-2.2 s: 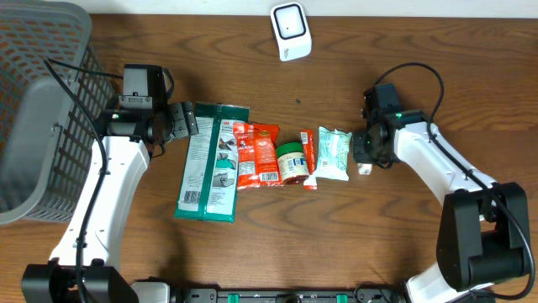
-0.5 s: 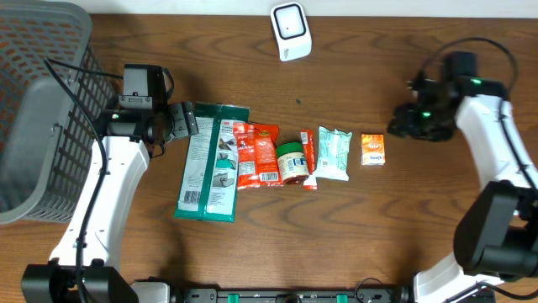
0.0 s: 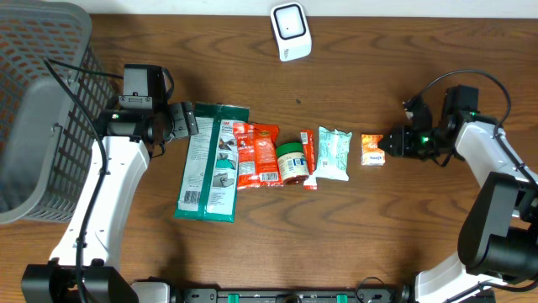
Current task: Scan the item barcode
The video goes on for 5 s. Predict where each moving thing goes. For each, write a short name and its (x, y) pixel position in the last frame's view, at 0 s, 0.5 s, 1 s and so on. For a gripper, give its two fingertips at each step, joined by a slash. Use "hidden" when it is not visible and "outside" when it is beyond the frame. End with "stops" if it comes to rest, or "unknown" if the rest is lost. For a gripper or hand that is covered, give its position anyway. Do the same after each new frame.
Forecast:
robot's right gripper: (379, 145)/(393, 147) (374, 151)/(386, 152) (382, 152)/(382, 152) (376, 151)/(376, 151) (367, 156)/(378, 152) (358, 154)/(372, 150) (356, 151)/(372, 147) (364, 137)/(391, 135) (360, 149)/(385, 147) (358, 154)/(377, 152) (359, 156)/(374, 154)

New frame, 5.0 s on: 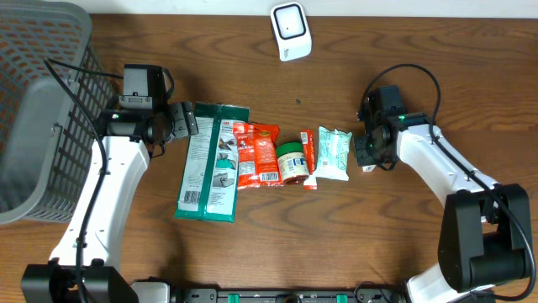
small orange tissue pack: (368, 156) (368, 156) (375, 142) (384, 82) hidden (293, 23) hidden hidden (393, 17) (422, 65) (450, 114)
robot's right gripper: (359, 156)/(374, 154) (359, 154)/(373, 152) (372, 147)/(374, 147) (391, 74)/(393, 74) (315, 31)/(316, 31) (296, 20)/(298, 20) (296, 25)/(297, 24) (302, 30)/(304, 30) (399, 16)/(400, 16) (472, 81)/(474, 81) (478, 133)/(479, 133)

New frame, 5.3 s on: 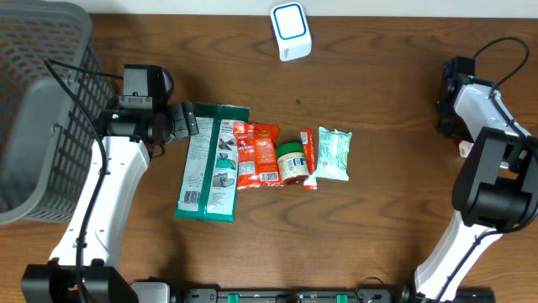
robot's right gripper: (464, 137)/(479, 140) (445, 129)/(464, 133) (437, 125)/(438, 125) (444, 134)/(447, 135) (435, 136)/(439, 137) (372, 130)/(386, 135) (342, 132)/(366, 134) (332, 136)/(354, 138) (331, 142)/(349, 143) (350, 138)/(372, 140) (323, 144)/(349, 141)

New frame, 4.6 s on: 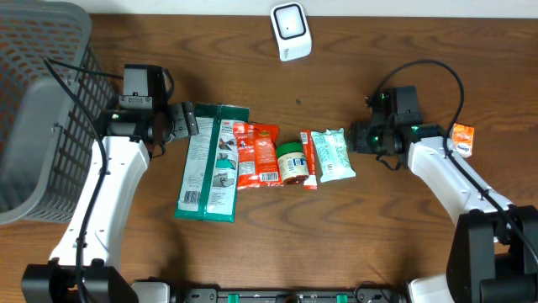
robot's left gripper: (153, 122)/(190, 116) (170, 127)/(205, 121) (245, 137)/(277, 139) (299, 144)/(321, 151) (325, 146)/(326, 146) (330, 145)/(331, 145) (317, 146)/(318, 146) (322, 142)/(324, 142) (319, 143)/(320, 143) (323, 155)/(325, 155) (336, 156)/(338, 156)
robot's right gripper: (345, 137)/(367, 138) (323, 145)/(348, 142) (327, 148)/(350, 145) (363, 149)/(389, 153) (353, 144)/(378, 148) (348, 143)/(372, 145) (348, 142)/(373, 144) (343, 143)/(368, 144) (343, 142)/(367, 143) (343, 142)/(367, 143) (349, 144)/(374, 147)

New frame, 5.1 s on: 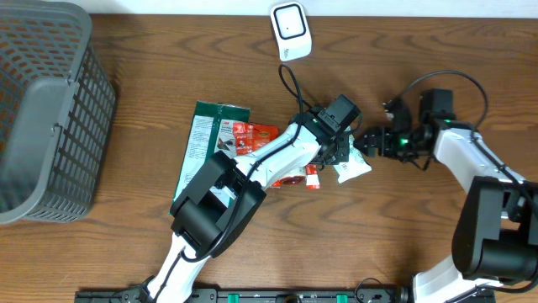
mint green wipes packet: (345, 156) (345, 156) (344, 155) (344, 155) (343, 155) (343, 155) (342, 154) (342, 154) (346, 151) (352, 145) (357, 112)
robot's left gripper: (336, 156)/(338, 156) (328, 155)/(329, 155) (328, 149)/(332, 150) (324, 149)/(328, 149) (335, 152)/(336, 152) (336, 162)/(337, 162) (333, 162)/(334, 162) (333, 162)/(334, 162) (329, 156)/(334, 156) (259, 113)/(281, 110) (177, 113)/(204, 105)
robot's right gripper: (357, 144)/(380, 147) (356, 154)/(374, 158) (343, 164)/(356, 168) (357, 147)/(373, 151) (355, 145)/(370, 149) (351, 146)/(363, 151) (344, 146)/(350, 150) (341, 148)/(345, 150) (343, 149)/(344, 150) (354, 139)/(355, 139) (354, 121)/(355, 120)

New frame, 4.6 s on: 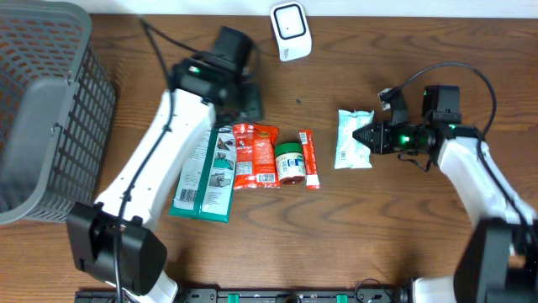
mint green wipes packet: (354, 139) (358, 106) (347, 35) hidden (286, 12) (273, 15) (274, 16) (281, 19) (285, 18) (289, 16) (293, 16)
robot's left gripper: (236, 114)/(260, 110) (167, 113)/(197, 104) (148, 114)/(183, 103) stops
robot's right gripper: (356, 134)/(356, 134) (357, 107)/(358, 107) (347, 26)/(348, 25) outside outside (276, 10)/(276, 10) (271, 4)/(271, 4) (279, 10)/(279, 9) (279, 16)/(279, 15) (292, 0)/(292, 0) (294, 12)/(294, 12)

